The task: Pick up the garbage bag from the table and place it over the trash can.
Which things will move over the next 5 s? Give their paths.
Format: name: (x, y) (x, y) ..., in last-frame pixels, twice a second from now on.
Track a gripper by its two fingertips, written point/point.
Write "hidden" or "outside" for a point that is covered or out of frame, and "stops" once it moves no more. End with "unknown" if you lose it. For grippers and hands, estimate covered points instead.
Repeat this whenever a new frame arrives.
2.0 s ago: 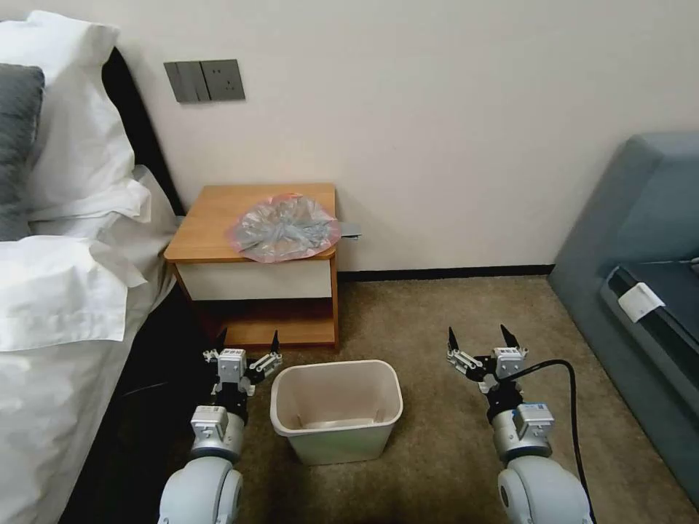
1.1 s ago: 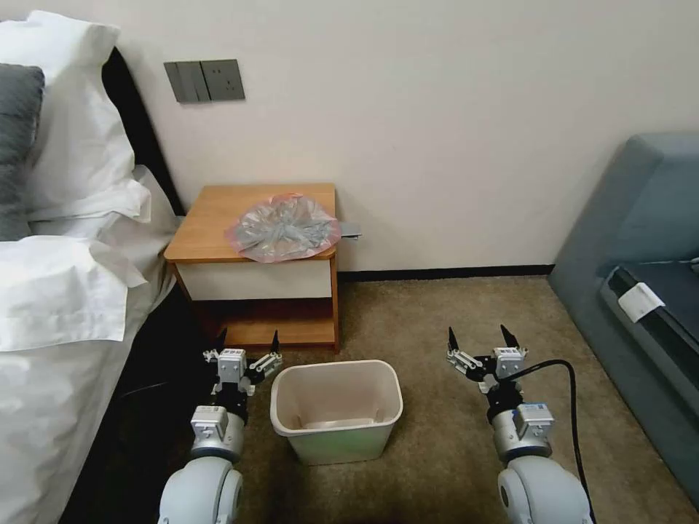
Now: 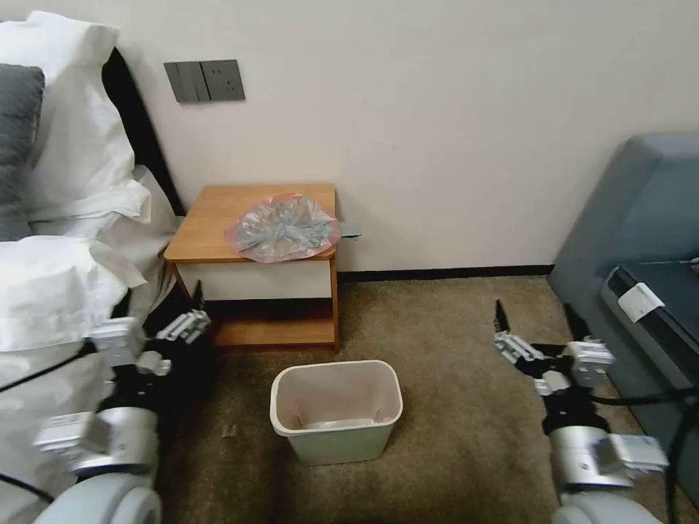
gray garbage bag with pink rim: (286, 228) (286, 228) (286, 228) (286, 228) (286, 228) (286, 228) (284, 231) (280, 257) (291, 328) (298, 377) (295, 388)
robot's left gripper: (133, 292)/(201, 283) (146, 301)/(212, 293) (160, 301)/(224, 294) (157, 302)/(222, 295) (136, 301)/(204, 292) (136, 305)/(205, 296) (135, 306)/(205, 297) (134, 307)/(205, 299) (137, 308)/(207, 301) (147, 312)/(214, 306) (142, 314)/(209, 308)
robot's right gripper: (563, 309)/(497, 305) (539, 310)/(479, 301) (458, 282)/(433, 262) (390, 264)/(385, 231) (358, 251)/(352, 219) (351, 244)/(346, 225) (344, 229)/(343, 226) (344, 245)/(344, 245) (356, 320)/(356, 320) (364, 360)/(364, 360) (364, 371)/(357, 367)

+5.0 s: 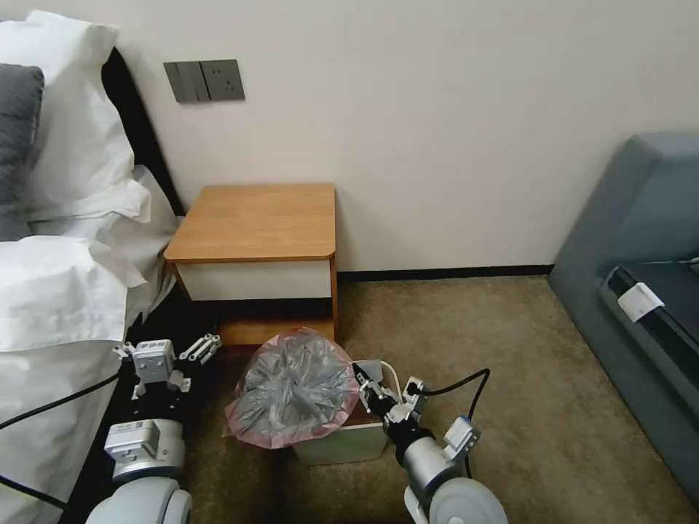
gray garbage bag with pink rim: (295, 388) (306, 388) (310, 382) (287, 383) (294, 382) (298, 382) (300, 382) (297, 381) (305, 382) (317, 383) (319, 385)
robot's left gripper: (142, 314)/(209, 308) (142, 315)/(208, 308) (140, 317)/(206, 309) (134, 319)/(200, 311) (136, 319)/(202, 310) (166, 319)/(228, 313) (242, 352)/(295, 353) (251, 376)/(298, 373) (258, 379)/(288, 375) (269, 384)/(299, 380) (272, 384)/(302, 381)
robot's right gripper: (364, 371)/(357, 367) (377, 387)/(348, 379) (378, 371)/(337, 367) (354, 381)/(311, 382) (393, 377)/(346, 380) (412, 356)/(364, 354) (430, 350)/(382, 345) (440, 354)/(393, 346) (444, 362)/(397, 353) stops

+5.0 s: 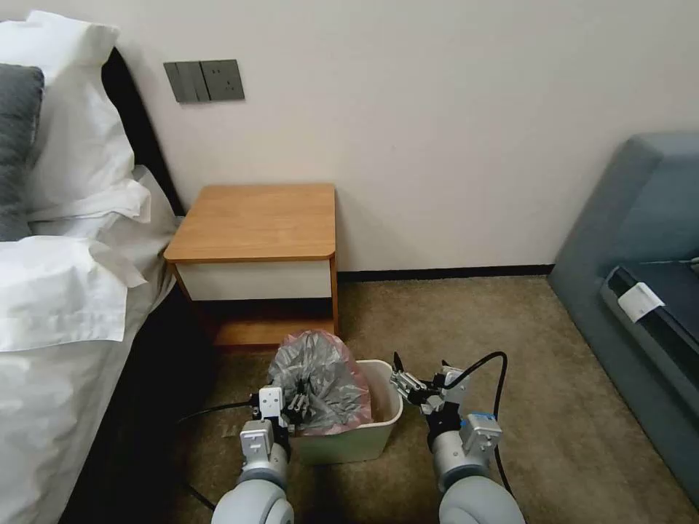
gray garbage bag with pink rim: (319, 385) (318, 388) (312, 371) (309, 351) (308, 339) (310, 339) (313, 343) (327, 343) (326, 345) (319, 342) (312, 340)
pale green trash can: (336, 410) (343, 412) (339, 387) (337, 364) (335, 352) (336, 351) (336, 351) (338, 350) (335, 346) (327, 342) (320, 340)
robot's left gripper: (272, 384)/(302, 381) (281, 386)/(293, 384) (282, 374)/(287, 373) (276, 343)/(280, 342) (273, 326)/(277, 326) (271, 326)/(276, 326) (269, 330)/(274, 329) (269, 331)/(273, 330) (269, 329)/(274, 328) (258, 320)/(263, 320) (249, 318)/(254, 317)
robot's right gripper: (444, 364)/(397, 355) (444, 365)/(398, 356) (443, 348)/(395, 342) (395, 309)/(346, 323) (363, 296)/(321, 313) (343, 299)/(323, 306) (344, 290)/(344, 291) (378, 263)/(377, 263) (399, 260)/(391, 262) (417, 308)/(389, 325) (405, 298)/(374, 322)

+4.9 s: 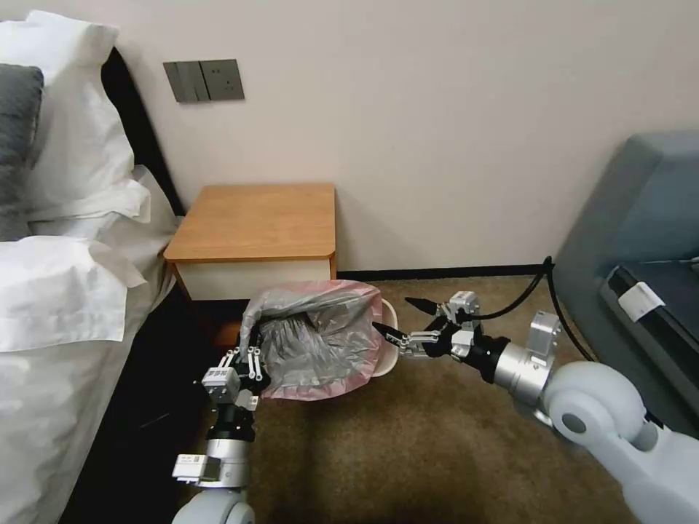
pale green trash can: (320, 339) (320, 343) (318, 347) (319, 350) (322, 350) (324, 356) (323, 354) (326, 348) (326, 344) (325, 348) (323, 349)
robot's left gripper: (250, 317)/(255, 317) (250, 318)/(254, 318) (248, 319)/(253, 319) (253, 325)/(258, 325) (255, 328)/(260, 327) (257, 330)/(262, 330) (257, 332)/(261, 331) (260, 331)/(265, 331) (261, 332)/(266, 332) (253, 329)/(257, 329) (257, 328)/(261, 328)
robot's right gripper: (408, 300)/(376, 324) (387, 293)/(361, 315) (364, 299)/(355, 307) (360, 296)/(356, 300) (365, 300)/(358, 307) (366, 303)/(362, 306) (366, 300)/(361, 305) (366, 290)/(364, 292) (374, 272)/(371, 273) (381, 290)/(375, 294) (382, 285)/(370, 294)

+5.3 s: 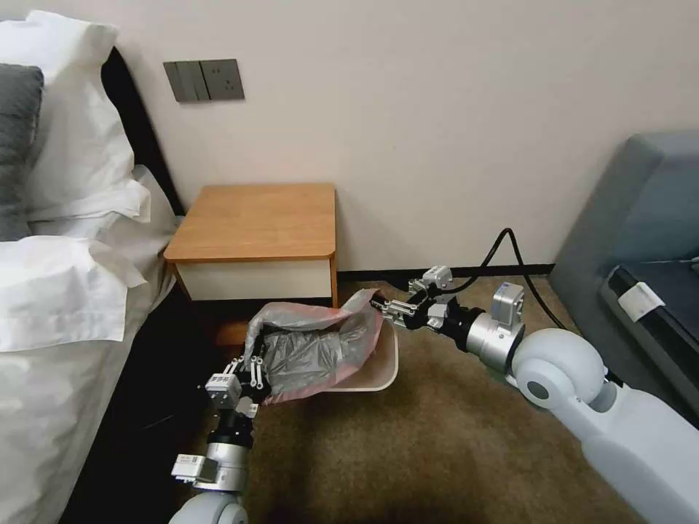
gray garbage bag with pink rim: (312, 346) (314, 349) (313, 348) (313, 345) (312, 341) (311, 335) stops
pale green trash can: (322, 350) (317, 346) (316, 344) (316, 345) (316, 347) (314, 349) (311, 350) stops
robot's left gripper: (256, 328)/(260, 328) (248, 327)/(252, 326) (248, 326)/(253, 326) (250, 326)/(254, 326) (250, 330)/(254, 330) (249, 333)/(253, 333) (244, 332)/(248, 332) (242, 332)/(246, 331) (240, 331)/(244, 331) (242, 328)/(246, 328) (243, 326)/(247, 325)
robot's right gripper: (385, 278)/(365, 293) (414, 283)/(377, 310) (391, 295)/(360, 332) (371, 289)/(357, 305) (370, 283)/(370, 283) (382, 269)/(382, 269) (385, 271)/(385, 271) (391, 271)/(391, 271) (391, 273)/(390, 273) (386, 289)/(386, 289) (384, 305)/(384, 305)

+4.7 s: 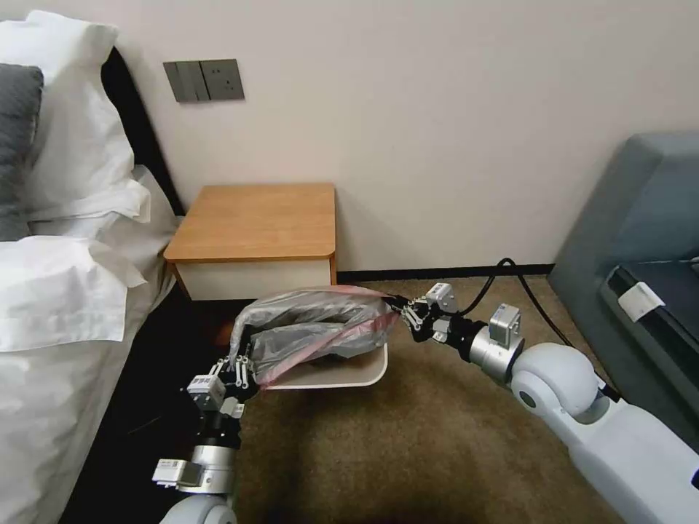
pale green trash can: (310, 347) (310, 344) (306, 341) (302, 337) (299, 335) (298, 334) (297, 334) (295, 333) stops
robot's left gripper: (242, 327)/(246, 326) (241, 325)/(245, 324) (238, 323)/(242, 322) (233, 324)/(237, 323) (230, 318)/(234, 317) (229, 313)/(233, 313) (229, 311)/(233, 311) (225, 313)/(229, 313) (227, 316)/(231, 315) (225, 316)/(229, 315) (221, 313)/(225, 312)
robot's right gripper: (384, 295)/(384, 295) (384, 309)/(384, 309) (386, 316)/(386, 317) (407, 307)/(393, 320) (408, 284)/(377, 329) (367, 319)/(355, 349) (365, 331)/(359, 345) (360, 343)/(360, 343) (357, 373)/(357, 374) (369, 374)/(369, 374) (368, 367)/(368, 367)

